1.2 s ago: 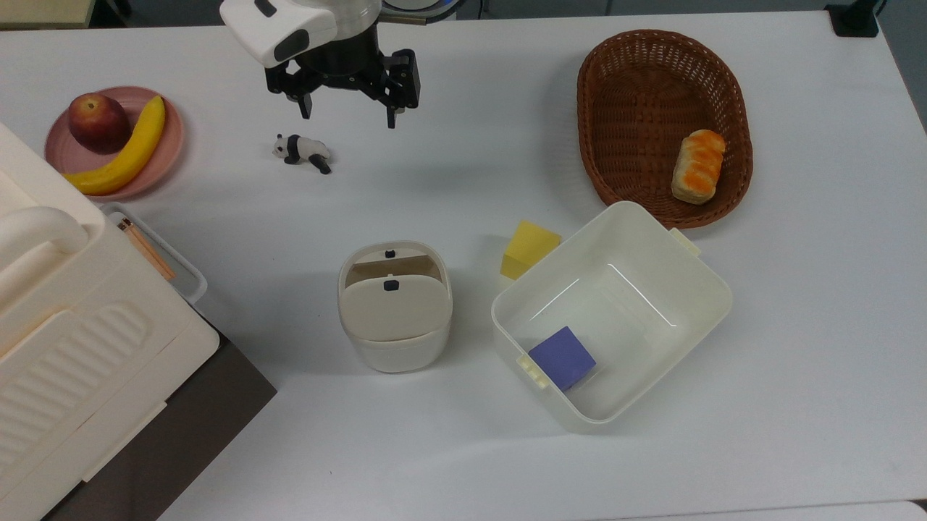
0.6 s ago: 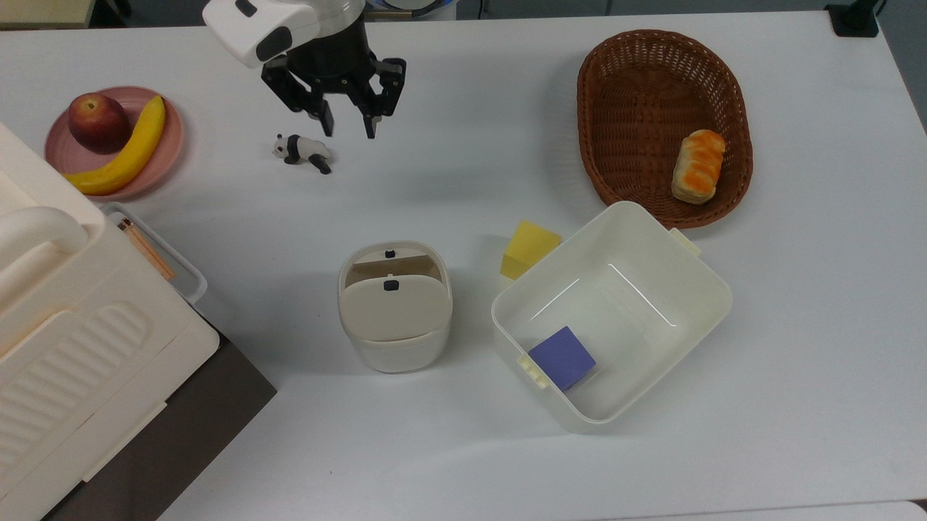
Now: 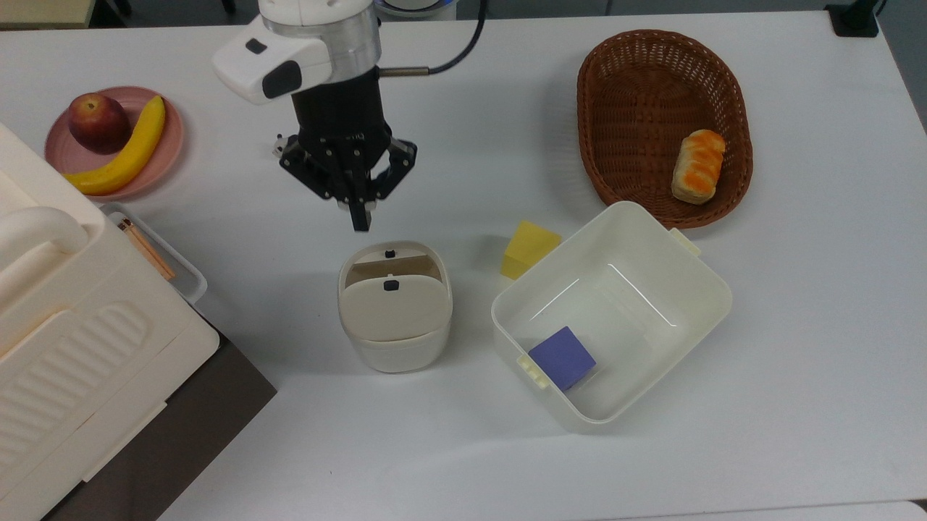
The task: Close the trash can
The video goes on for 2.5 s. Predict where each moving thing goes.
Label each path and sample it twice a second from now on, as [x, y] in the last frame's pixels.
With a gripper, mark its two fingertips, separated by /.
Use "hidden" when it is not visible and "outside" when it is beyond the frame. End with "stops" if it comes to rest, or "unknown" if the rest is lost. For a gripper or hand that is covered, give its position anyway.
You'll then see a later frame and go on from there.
gripper: [363, 225]/[364, 225] [377, 281]/[378, 281] [400, 313]/[401, 313] [393, 268]/[394, 268] [409, 275]/[409, 275] [407, 255]/[410, 255]

